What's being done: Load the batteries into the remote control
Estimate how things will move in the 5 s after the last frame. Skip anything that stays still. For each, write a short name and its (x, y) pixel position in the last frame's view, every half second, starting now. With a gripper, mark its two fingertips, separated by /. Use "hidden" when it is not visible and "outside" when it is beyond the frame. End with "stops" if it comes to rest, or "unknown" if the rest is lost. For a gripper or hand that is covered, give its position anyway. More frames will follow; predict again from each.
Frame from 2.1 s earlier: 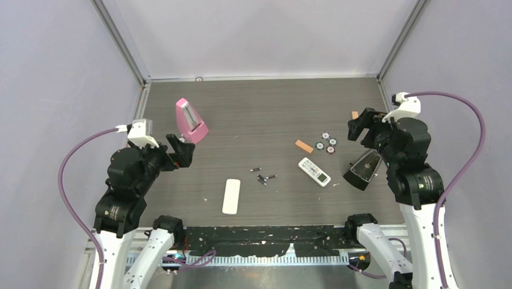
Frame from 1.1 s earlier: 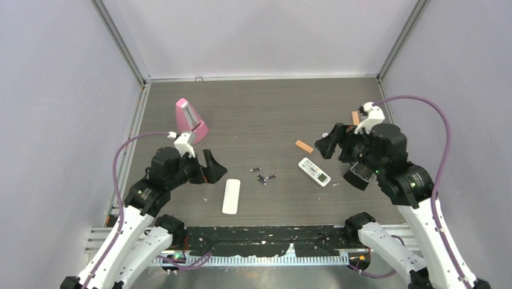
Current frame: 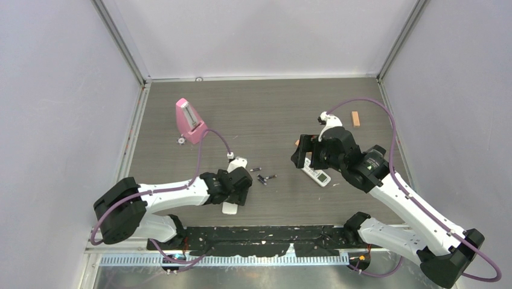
white remote control: (231, 196) (232, 194) (241, 183) (246, 176) (245, 176) (250, 149) (258, 133) (255, 135) (250, 137) (243, 144) (237, 143)
white battery cover: hidden hidden (249, 170) (253, 172) (252, 167) (265, 144) (278, 131) (275, 134) (270, 137) (257, 148) (253, 148)
robot's left gripper: (225, 192)/(242, 197) (228, 189)/(240, 194) (237, 176)/(248, 184) (243, 172)/(252, 183) (236, 168)/(252, 188) (216, 155)/(234, 159) (243, 147)/(254, 151) (242, 138)/(250, 138) (243, 133)/(246, 132) (235, 138)/(237, 137) (229, 138)/(231, 137)
robot's right gripper: (293, 158)/(314, 157) (289, 161)/(310, 160) (265, 172)/(282, 168) (247, 169)/(260, 165) (247, 172)/(250, 171) (258, 143)/(260, 143) (271, 129)/(271, 131) (268, 133)/(267, 135) (263, 134)/(263, 137) (252, 146)/(257, 151) (251, 147)/(253, 149)

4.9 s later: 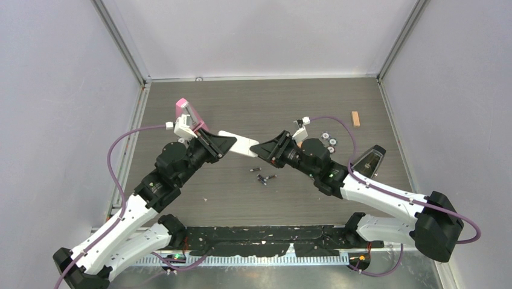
white remote control: (238, 144) (233, 142) (222, 143) (215, 149) (227, 158) (235, 166) (240, 176) (239, 175) (235, 168) (231, 167) (222, 161)
white battery cover: (254, 148) (250, 145) (245, 142) (258, 144) hidden (286, 163) hidden hidden hidden hidden hidden
robot's left gripper: (232, 139)/(234, 138) (226, 138)/(228, 137) (219, 137)/(222, 136) (213, 143)/(216, 142) (223, 152)/(227, 152) (230, 157)/(233, 159) (239, 172)/(240, 176) (240, 170)/(240, 174) (243, 170)/(243, 176) (241, 169)/(241, 171) (234, 160)/(234, 161)
robot's right gripper: (251, 149)/(254, 152) (250, 146)/(252, 148) (244, 145)/(244, 145) (247, 144)/(248, 144) (284, 162)/(285, 162) (271, 159)/(288, 159) (257, 178)/(264, 161) (250, 189)/(250, 185) (246, 184)/(247, 181) (244, 184)/(245, 181) (243, 183)/(249, 169)

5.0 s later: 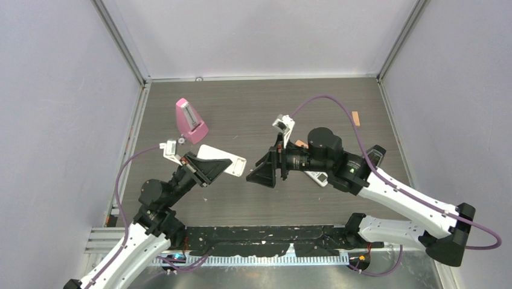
white remote control: (222, 160) (204, 159) (186, 160) (183, 161) (183, 162) (189, 163) (206, 163) (211, 159) (210, 157) stops
small black battery: (255, 169) (255, 169) (255, 169) hidden hidden hidden (250, 139) (234, 152) hidden hidden hidden
robot's left gripper: (229, 158)/(230, 159) (209, 158)/(210, 157) (192, 157)/(194, 155) (189, 158)/(191, 156) (188, 159)/(190, 157) (192, 159)/(194, 158) (215, 159)/(215, 157) (218, 155)/(216, 153) (216, 153)/(214, 152) stops
robot's right gripper: (247, 177)/(255, 164) (260, 172)/(272, 164) (248, 168)/(253, 156) (254, 173)/(256, 166) (254, 169)/(256, 165) (256, 163)/(256, 162) (248, 141)/(249, 141) (230, 149)/(232, 148) (221, 149)/(223, 148) stops

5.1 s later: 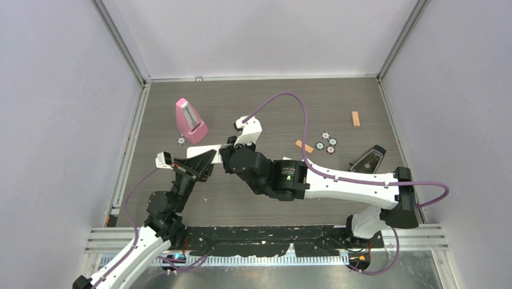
robot's right gripper: (222, 149)/(224, 149) (221, 152)/(225, 151) (218, 153)/(226, 151) (218, 153)/(227, 151) (223, 146)/(241, 146) (210, 151)/(226, 157) (211, 150)/(223, 159) (214, 151)/(221, 159) (215, 153)/(219, 157) (214, 154)/(219, 159) (214, 152)/(223, 158)

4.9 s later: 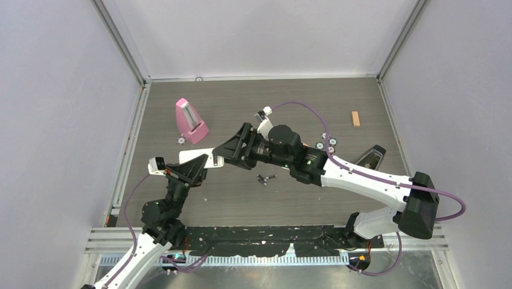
white remote control: (201, 158) (202, 158) (202, 158) (201, 158) (206, 162) (215, 168) (216, 171) (217, 173) stops
small black battery: (215, 159) (216, 158) (217, 159) (215, 159) (220, 163) (228, 169) (229, 172) (230, 175) stops
robot's left gripper: (208, 153)/(205, 153) (208, 153)/(206, 153) (209, 153)/(206, 152) (207, 153)/(205, 153) (209, 155)/(207, 154) (221, 166)/(221, 164) (223, 173)/(224, 172) stops
robot's right gripper: (214, 152)/(223, 159) (211, 152)/(219, 156) (213, 156)/(215, 157) (211, 154)/(223, 157) (220, 155)/(232, 156) (263, 168)/(273, 165) (271, 180)/(283, 175) (271, 178)/(280, 172) (272, 177)/(280, 173) (276, 176)/(283, 174) (268, 169)/(278, 167)

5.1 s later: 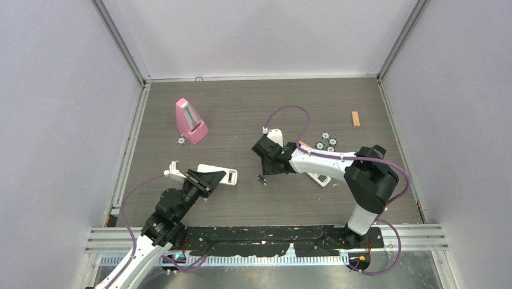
robot's right gripper: (268, 170)/(277, 169) (263, 174)/(272, 176) (266, 171)/(272, 174) (268, 172)/(272, 173) (270, 174)/(271, 175) (243, 181)/(245, 181) (239, 180)/(240, 180) (236, 179)/(238, 179) (236, 179)/(240, 180) (232, 177)/(239, 179) (231, 171)/(253, 176)

